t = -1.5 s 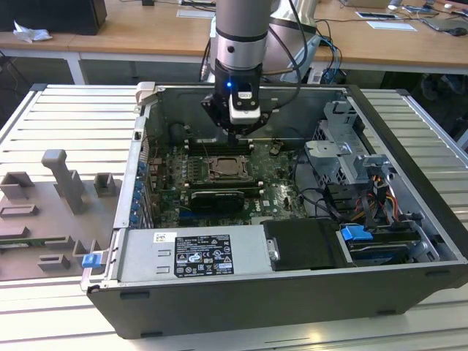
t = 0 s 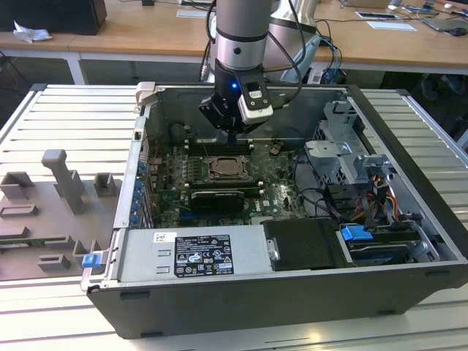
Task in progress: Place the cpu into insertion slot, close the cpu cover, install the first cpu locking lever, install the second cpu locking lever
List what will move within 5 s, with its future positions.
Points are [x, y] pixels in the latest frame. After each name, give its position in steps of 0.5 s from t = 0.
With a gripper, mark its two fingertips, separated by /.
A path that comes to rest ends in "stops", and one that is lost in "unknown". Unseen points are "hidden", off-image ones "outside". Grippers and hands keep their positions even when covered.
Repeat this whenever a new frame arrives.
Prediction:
gripper: [232, 146]/[231, 146] [232, 146]/[231, 146] [231, 146]/[231, 146] [231, 146]/[231, 146] [231, 146]/[231, 146] [225, 146]/[224, 146] [221, 147]/[220, 147] [219, 147]/[219, 147] [217, 147]/[217, 147] [214, 147]/[213, 147] [210, 147]/[210, 147]

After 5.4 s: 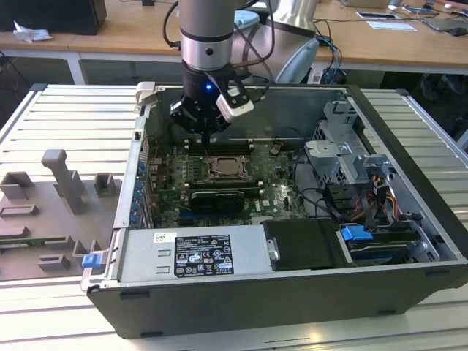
first metal CPU locking lever: [205, 150] [205, 150] [205, 150] [205, 150] [205, 150] [207, 150] [209, 149] [213, 150] [218, 150] [223, 151] [223, 151]
gripper: [206, 147]/[205, 147] [196, 147]/[196, 147] [194, 143]/[194, 144] [194, 141]/[194, 141] [196, 140]/[196, 140] [198, 140]/[198, 140] [204, 141]/[203, 141] [221, 142]/[221, 142] [221, 142]/[221, 142] [224, 145]/[224, 145] [226, 146]/[225, 146]

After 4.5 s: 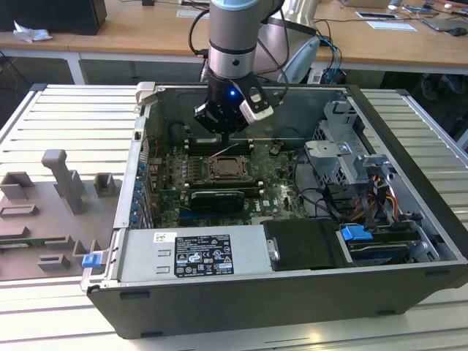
gripper: [224, 145]/[224, 145] [226, 146]/[225, 146] [226, 146]/[226, 146] [228, 147]/[228, 147] [230, 148]/[229, 148] [231, 149]/[231, 149] [232, 151]/[232, 151] [232, 153]/[232, 153] stops

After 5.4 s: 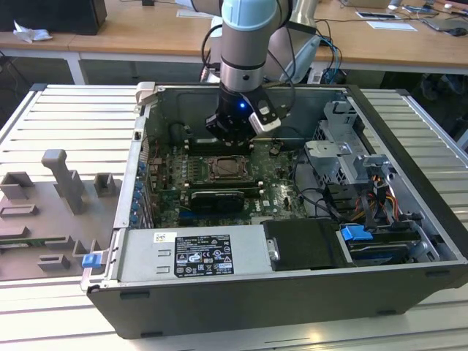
gripper: [233, 154]/[233, 154] [234, 152]/[233, 152] [234, 153]/[233, 153] [234, 155]/[234, 155] [234, 157]/[234, 157] [235, 152]/[234, 152] [235, 149]/[235, 149] [235, 157]/[235, 157] [235, 163]/[235, 163] [236, 169]/[236, 169] [230, 172]/[230, 172]

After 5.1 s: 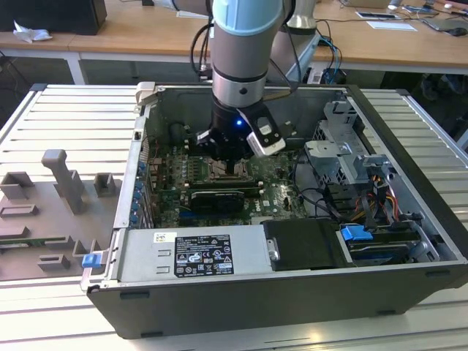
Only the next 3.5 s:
gripper: [229, 172]/[229, 172] [223, 176]/[222, 176] [218, 177]/[217, 177] [214, 178]/[214, 178] [212, 179]/[211, 179] stops

